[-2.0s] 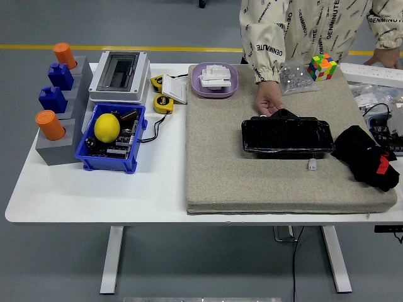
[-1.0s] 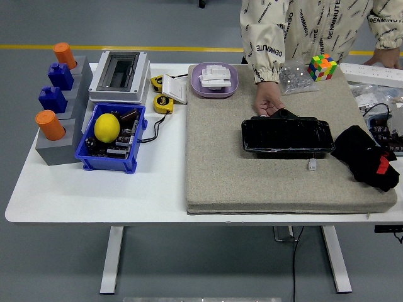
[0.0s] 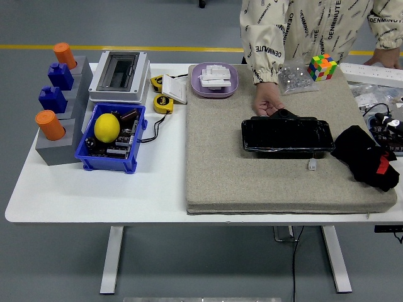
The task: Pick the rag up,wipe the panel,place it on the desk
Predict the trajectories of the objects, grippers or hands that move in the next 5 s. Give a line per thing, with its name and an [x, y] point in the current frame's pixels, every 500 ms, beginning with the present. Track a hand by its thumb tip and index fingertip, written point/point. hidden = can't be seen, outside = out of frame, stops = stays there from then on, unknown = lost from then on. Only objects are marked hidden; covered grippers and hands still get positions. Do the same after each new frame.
black rag with red tag: [365, 158] [365, 158] [365, 158] [365, 158] [365, 158] [363, 158] [360, 159] [361, 157] [365, 152] [365, 142] [357, 131]
robot hand: [377, 116]/[401, 100] [367, 127]/[392, 111] [363, 141]/[389, 124] [357, 144]/[382, 129] [350, 147]/[373, 131] [341, 153]/[363, 138] [339, 157]/[357, 142] [345, 155]/[359, 140] [349, 149]/[363, 134] [350, 138]/[363, 124] [342, 128]/[355, 114]

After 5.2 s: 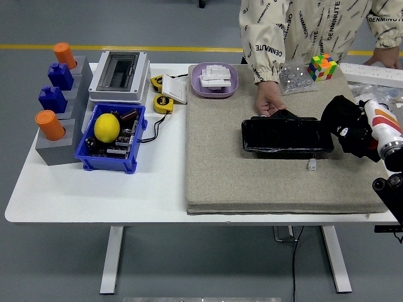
black rag with red tag: [353, 128] [340, 131] [327, 130] [304, 131] [281, 131] [259, 131] [256, 133] [268, 130] [285, 130] [304, 132] [319, 134]
robot hand: [337, 125]/[350, 110] [325, 128]/[338, 113] [312, 128]/[325, 113] [288, 129]/[302, 114] [266, 130]/[278, 115] [243, 131]/[254, 115] [241, 132]/[251, 116] [253, 129]/[265, 113] [269, 128]/[282, 113] [288, 130]/[302, 115] [304, 132]/[318, 118]

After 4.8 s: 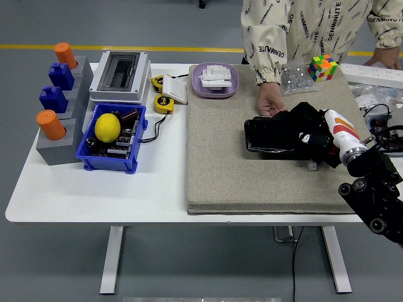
black rag with red tag: [314, 133] [328, 136] [347, 136] [355, 137] [335, 132] [317, 131] [292, 134] [264, 136] [246, 141] [248, 138] [266, 135]
robot hand: [298, 131]/[312, 117] [312, 133]/[327, 119] [332, 133]/[346, 118] [339, 133]/[353, 119] [319, 130]/[332, 116] [301, 130]/[315, 116] [276, 133]/[289, 118] [248, 136]/[259, 120] [231, 142]/[240, 125] [233, 140]/[242, 122] [251, 135]/[260, 118]

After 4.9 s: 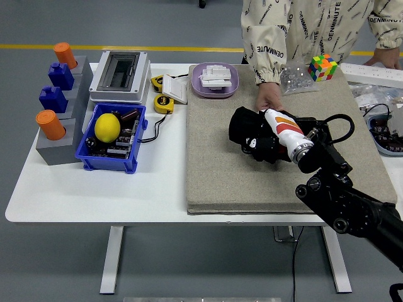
black rag with red tag: [261, 135] [285, 131] [315, 131] [337, 132] [351, 133] [345, 133] [325, 129] [299, 128] [274, 130] [254, 131] [243, 134]
robot hand: [246, 136]/[255, 119] [271, 130]/[281, 115] [300, 130]/[311, 114] [321, 131]/[333, 115] [335, 131]/[348, 116] [330, 131]/[342, 115] [309, 127]/[322, 111] [284, 127]/[296, 111] [259, 129]/[270, 113] [239, 131]/[249, 115] [227, 136]/[236, 119]

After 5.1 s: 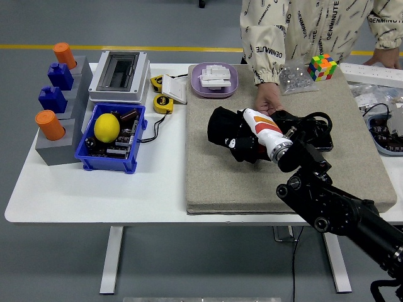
black rag with red tag: [241, 135] [241, 135] [256, 133] [274, 131] [297, 131] [319, 133] [338, 135] [357, 137] [367, 137] [374, 135] [375, 147]
robot hand: [225, 137]/[234, 120] [226, 137]/[235, 120] [241, 133]/[250, 116] [260, 130]/[270, 114] [282, 130]/[293, 115] [303, 131]/[314, 116] [322, 133]/[334, 118] [341, 135]/[353, 119] [353, 135]/[365, 120] [359, 133]/[373, 118] [361, 144]/[375, 130]

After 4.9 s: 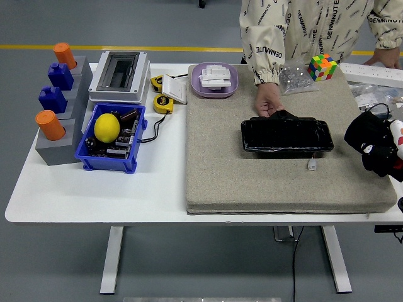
black rag with red tag: [376, 145] [373, 156] [369, 162] stops
robot hand: [361, 142]/[376, 128] [357, 151]/[372, 138] [354, 157]/[369, 144] [352, 159]/[368, 147] [347, 160]/[369, 147] [346, 160]/[371, 146] [347, 160]/[373, 145] [347, 159]/[373, 143] [347, 151]/[372, 133] [359, 131]/[385, 119] outside

